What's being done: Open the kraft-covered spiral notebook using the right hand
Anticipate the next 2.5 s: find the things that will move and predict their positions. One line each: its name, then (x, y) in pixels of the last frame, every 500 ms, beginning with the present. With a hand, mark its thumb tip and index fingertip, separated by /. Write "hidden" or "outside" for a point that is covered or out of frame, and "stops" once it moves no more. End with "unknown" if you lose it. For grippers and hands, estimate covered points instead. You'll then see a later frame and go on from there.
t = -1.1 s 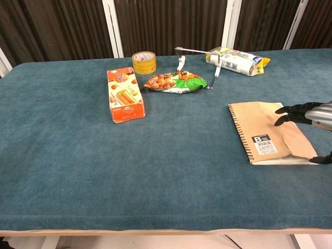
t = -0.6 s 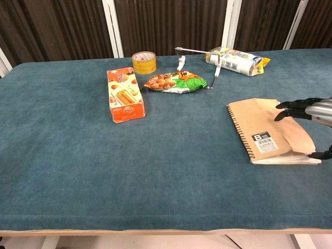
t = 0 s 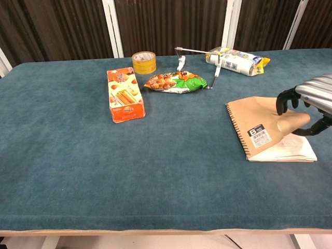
kraft-covered spiral notebook: (269, 129) (261, 122) (251, 128) (238, 129) stops
right robot hand: (291, 132)/(280, 114) (260, 108)/(255, 96) (219, 110)/(200, 92) (203, 105)/(182, 64) (298, 103)/(280, 42) outside

